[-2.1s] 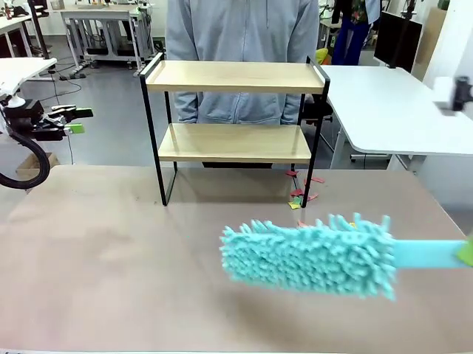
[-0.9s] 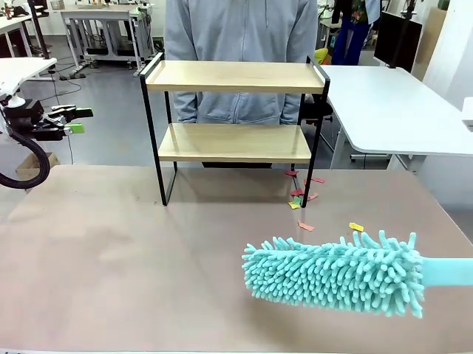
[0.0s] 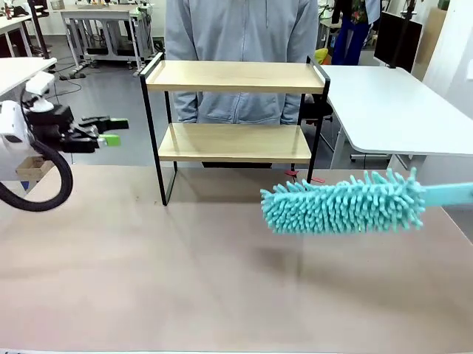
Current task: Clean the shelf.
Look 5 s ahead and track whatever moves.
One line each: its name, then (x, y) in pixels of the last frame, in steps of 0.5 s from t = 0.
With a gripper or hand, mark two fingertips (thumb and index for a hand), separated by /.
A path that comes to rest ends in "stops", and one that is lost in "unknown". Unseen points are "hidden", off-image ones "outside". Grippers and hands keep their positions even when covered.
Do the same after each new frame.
turquoise microfiber duster: (375, 201) (344, 190) (351, 186) (318, 173) (287, 175) (281, 167) stops
robot's left gripper: (134, 146)/(138, 134) (143, 159)/(143, 150) (142, 156)/(143, 148) (158, 187)/(157, 173) (177, 188)/(171, 169) (179, 195)/(175, 175) (182, 194)/(178, 174) (193, 184)/(192, 166) (215, 190)/(216, 171) (226, 184)/(227, 178) (225, 182)/(225, 178)
robot's right gripper: outside (418, 172)/(419, 175) (427, 170)/(429, 172) (394, 154)/(395, 157) (361, 159)/(363, 162) (349, 153)/(351, 157) stops

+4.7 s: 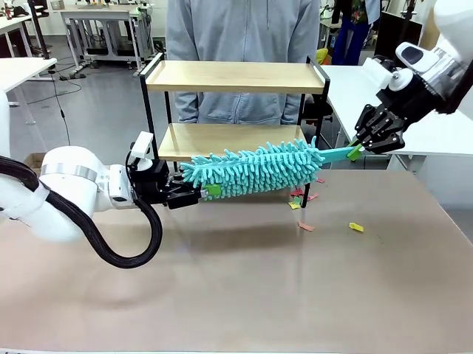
turquoise microfiber duster: (279, 166) (279, 166) (280, 167) (282, 171) (283, 173) (271, 142) (255, 102) (149, 33) (85, 13) (48, 24) (41, 59)
robot's left gripper: (225, 186)/(225, 175) (225, 181)/(225, 178) (225, 182)/(225, 179) (225, 183)/(225, 180) (225, 183)/(225, 180) (225, 177)/(225, 173) (195, 113)/(194, 110) (118, 44)/(116, 42) (49, 15)/(44, 13) (33, 43)/(27, 41) (25, 84)/(19, 83)
robot's right gripper: (348, 153)/(350, 156) (348, 153)/(350, 157) (347, 144)/(359, 163) (358, 105)/(370, 131) (432, 64)/(435, 95) (464, 67)/(464, 96) (457, 68)/(458, 98) stops

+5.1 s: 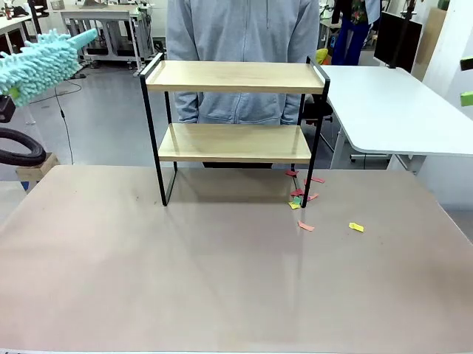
turquoise microfiber duster: (35, 66) (43, 81) (45, 87) (44, 86) (44, 86) (47, 88) (50, 90) (53, 93) (57, 95) (62, 90) (64, 92)
human hand: outside outside outside (128, 138)/(136, 148) (67, 60)/(83, 88) (83, 64)/(93, 80) (85, 67)/(95, 82) (88, 69)/(98, 83) (93, 70)/(102, 83) (99, 68)/(109, 82) (101, 71)/(110, 86)
robot's left gripper: (22, 88)/(16, 86) (32, 104)/(26, 103) (31, 103)/(25, 102) (30, 103)/(24, 102) (30, 103)/(24, 102) (31, 103)/(22, 102) (36, 103)/(4, 98) (10, 42)/outside outside outside outside

